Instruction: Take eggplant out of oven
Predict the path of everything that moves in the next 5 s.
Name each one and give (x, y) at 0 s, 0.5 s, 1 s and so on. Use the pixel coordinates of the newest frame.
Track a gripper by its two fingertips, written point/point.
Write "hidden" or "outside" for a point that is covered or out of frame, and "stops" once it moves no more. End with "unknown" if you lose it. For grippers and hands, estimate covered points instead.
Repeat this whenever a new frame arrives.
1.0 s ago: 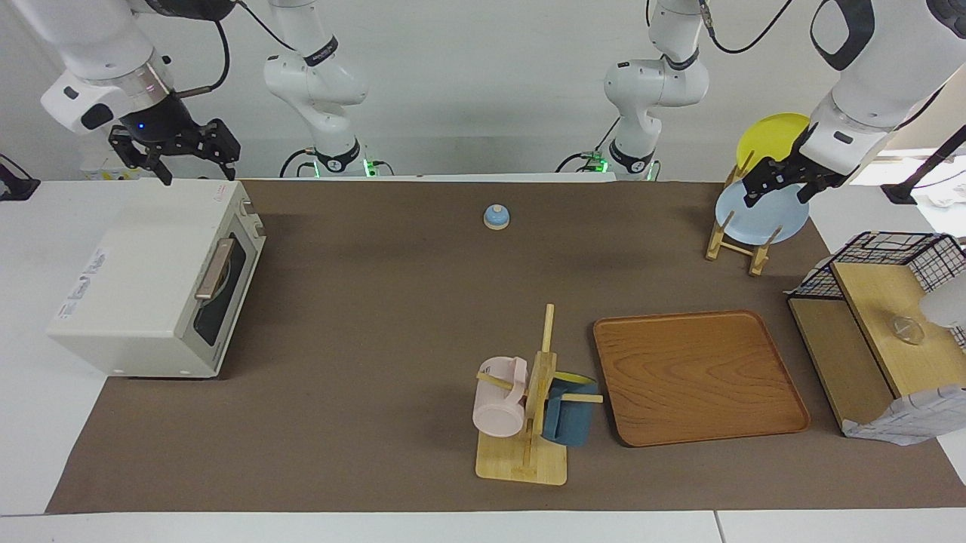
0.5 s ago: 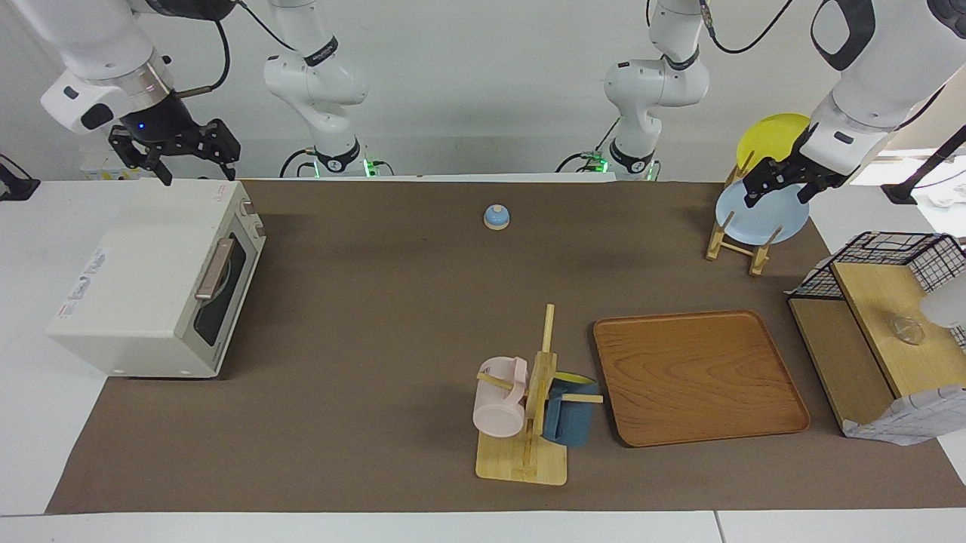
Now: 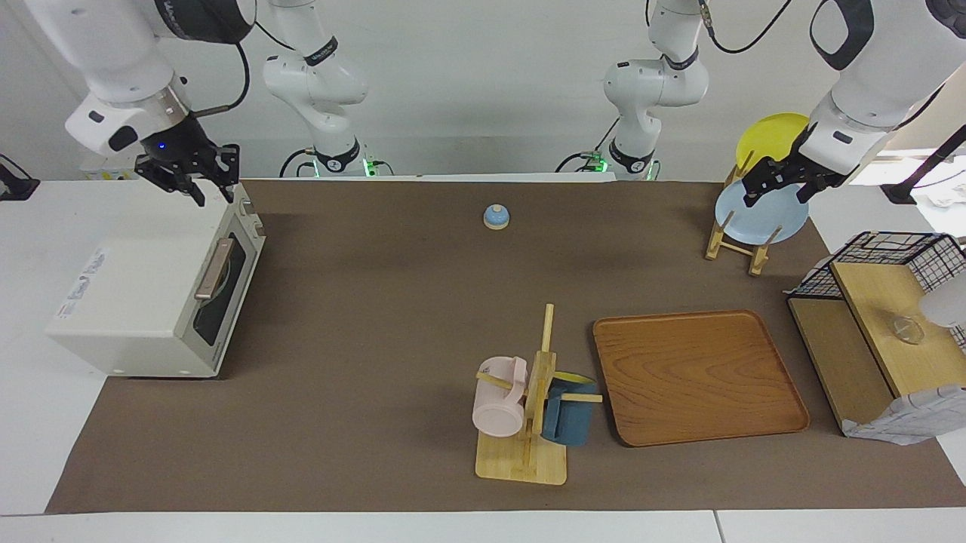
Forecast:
toaster oven door: (222, 291) (222, 291) (222, 291) (259, 304) (271, 310) stops
pale green plate: hidden hidden hidden (211, 282) (219, 286) (229, 287) (231, 287) (235, 288) (348, 263) (477, 273) (508, 283)
dark eggplant: hidden hidden hidden hidden hidden (243, 271) (234, 279) (238, 282) (324, 271) (449, 279) (482, 287)
robot's left gripper: (751, 203)/(800, 199) (751, 203)/(800, 199) (751, 203)/(800, 199) (751, 203)/(800, 199) (751, 203)/(800, 199) (751, 203)/(800, 199) (751, 203)/(800, 199) (751, 203)/(800, 199) (751, 203)/(800, 199) (751, 203)/(800, 199) (710, 203)/(755, 198)
robot's right gripper: (198, 197)/(230, 194) (218, 251)/(219, 251) (215, 263)/(215, 263) (302, 309)/(302, 309) (301, 316)/(315, 314) (266, 259)/(298, 257) (253, 272)/(283, 268) (268, 276)/(276, 274) (385, 252)/(386, 252) (531, 267)/(532, 267) (526, 280)/(547, 281)

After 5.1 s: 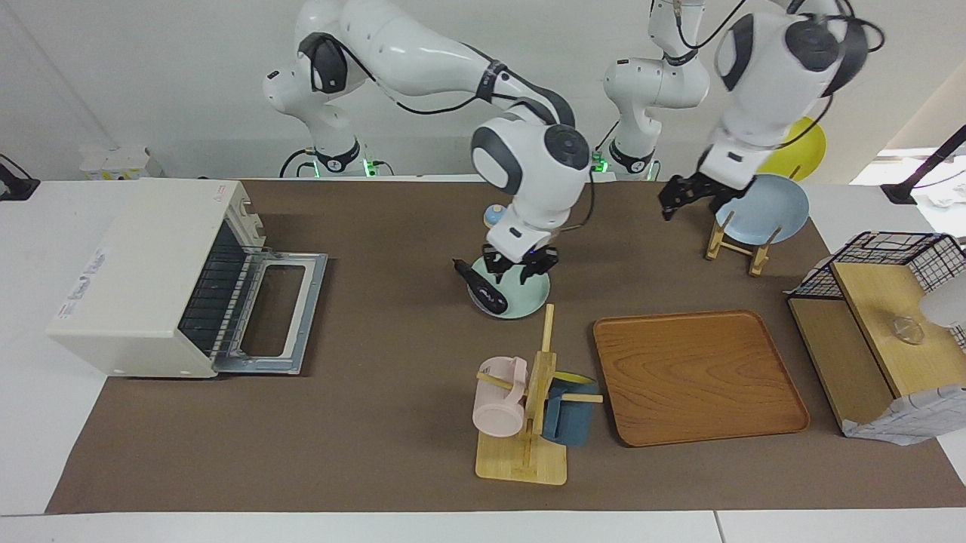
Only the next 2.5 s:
toaster oven door: (273, 311) (273, 311) (273, 310) (263, 306) (225, 291) (222, 291)
dark eggplant: (483, 288) (483, 288) (486, 288) (521, 290) (648, 322) (690, 352)
robot's left gripper: (669, 217)/(711, 210) (514, 279)/(544, 263) (473, 305)/(498, 290) (508, 301)/(523, 291) (652, 339)/(670, 332) (688, 361)/(720, 356)
robot's right gripper: (498, 281)/(520, 282) (361, 293)/(365, 293) (320, 300)/(323, 300) (308, 294)/(310, 294) (213, 261)/(227, 259) (164, 168)/(226, 162)

